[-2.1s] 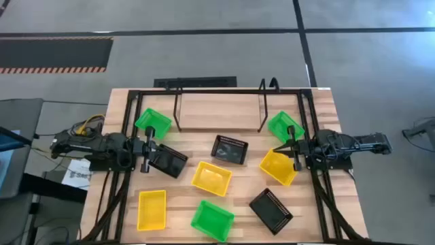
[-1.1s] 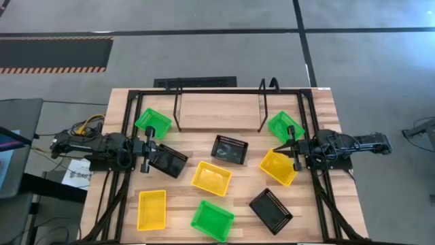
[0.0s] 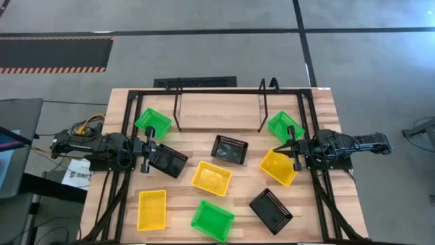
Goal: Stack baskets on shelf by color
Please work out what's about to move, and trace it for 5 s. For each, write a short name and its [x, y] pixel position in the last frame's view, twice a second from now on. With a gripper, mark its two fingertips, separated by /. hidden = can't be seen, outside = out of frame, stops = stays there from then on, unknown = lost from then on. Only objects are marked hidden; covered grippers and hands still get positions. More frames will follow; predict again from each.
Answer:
robot's left gripper: [169, 152]/[169, 152] [170, 150]/[170, 150] [169, 140]/[169, 140] [169, 140]/[169, 140] [169, 138]/[169, 138] [166, 129]/[166, 129] stops
robot's right gripper: [273, 152]/[273, 150] [273, 152]/[273, 150] [277, 146]/[277, 144] [290, 138]/[289, 136] [292, 136]/[291, 134] [294, 118]/[294, 117] [296, 105]/[298, 103] [301, 116]/[307, 112] [301, 127]/[308, 124] [300, 122]/[307, 119] [295, 115]/[301, 111]

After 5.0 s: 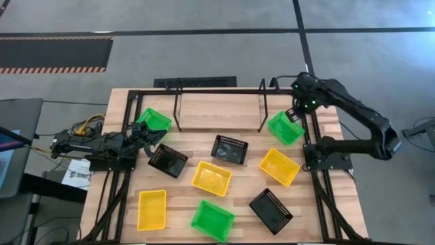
green basket: [286, 128] [286, 128] [286, 128] [286, 128] [286, 128] [287, 126] [292, 116] [291, 81] [244, 72] [230, 85] [225, 98]
robot's right gripper: [295, 115]/[301, 111] [295, 125]/[300, 121] [294, 128]/[300, 124] [295, 126]/[302, 124] [295, 132]/[302, 129] [299, 131]/[302, 129] [307, 123]/[308, 123] [297, 85]/[297, 85] [248, 81]/[248, 81] [226, 102]/[226, 102] [244, 119]/[244, 119]

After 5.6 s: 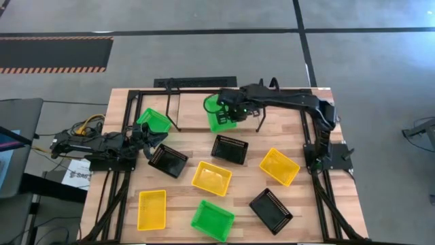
green basket: [220, 113] [212, 102] [215, 107] [223, 108] stops
robot's left gripper: [168, 134]/[168, 134] [169, 135]/[169, 135] [169, 135]/[169, 135] [169, 135]/[169, 135] [169, 135]/[169, 135] [169, 135]/[169, 135] [163, 130]/[163, 130] [159, 133]/[159, 133] [148, 140]/[148, 140] [149, 147]/[148, 152] [147, 138]/[147, 143]
robot's right gripper: [234, 119]/[234, 119] [224, 110]/[224, 110] [228, 118]/[228, 118] [239, 115]/[239, 115] [236, 117]/[240, 116] [233, 105]/[238, 103] [239, 110]/[244, 108] [262, 132]/[266, 129] [258, 144]/[260, 138] [257, 147]/[259, 141] [250, 147]/[251, 141]

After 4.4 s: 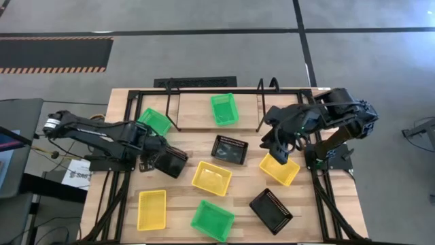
green basket: [153, 123] [153, 123] [153, 123] [153, 123] [152, 124] [152, 124] [151, 125] [148, 128] [163, 122] [189, 122] [221, 115]
robot's left gripper: [151, 150]/[151, 155] [147, 139]/[147, 144] [146, 131]/[145, 136] [151, 129]/[150, 133] [150, 132]/[148, 136] [151, 131]/[149, 135] [150, 134]/[149, 136] [149, 136]/[149, 136] [159, 128]/[159, 128] [182, 135]/[182, 135] [214, 122]/[214, 122]
robot's right gripper: [259, 147]/[261, 141] [250, 147]/[251, 141] [247, 146]/[248, 140] [243, 152]/[242, 145] [243, 152]/[241, 145] [245, 161]/[243, 154] [247, 166]/[243, 159] [247, 166]/[244, 159] [249, 165]/[246, 157] [266, 125]/[267, 125] [289, 107]/[289, 107]

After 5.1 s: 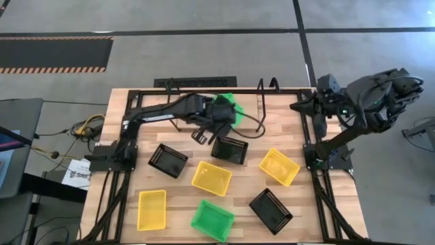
green basket: [227, 113] [228, 108] [231, 105] [231, 105] [230, 106] [229, 106] stops
robot's left gripper: [216, 123]/[216, 123] [220, 117]/[220, 117] [223, 111]/[223, 111] [223, 111]/[223, 111] [221, 108]/[221, 108] [221, 110]/[221, 110] [224, 107]/[222, 110] [219, 105]/[218, 111] [207, 129]/[207, 136] [171, 140]/[175, 145] [156, 157]/[161, 161]
robot's right gripper: [290, 108]/[290, 108] [291, 112]/[291, 112] [289, 113]/[289, 113] [289, 114]/[289, 114] [289, 115]/[289, 115] [289, 115]/[289, 115] [289, 116]/[289, 116] [289, 116]/[289, 116] [278, 122]/[278, 122] stops

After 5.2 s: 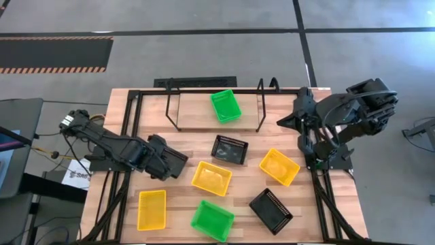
black basket: [168, 161] [168, 161] [168, 161] [169, 161] [170, 161] [172, 161] [175, 160] [179, 159] [182, 157] [184, 138] [186, 123]
robot's left gripper: [157, 156]/[162, 159] [169, 160]/[172, 165] [159, 152]/[165, 155] [146, 157]/[152, 160] [148, 157]/[153, 158] [153, 158]/[158, 159] [155, 157]/[160, 159] [160, 158]/[162, 159] [168, 145]/[168, 145] [162, 112]/[162, 112] [183, 109]/[183, 109]
robot's right gripper: [277, 125]/[277, 124] [274, 128]/[274, 126] [267, 135]/[267, 133] [269, 134]/[269, 132] [268, 129]/[268, 128] stops

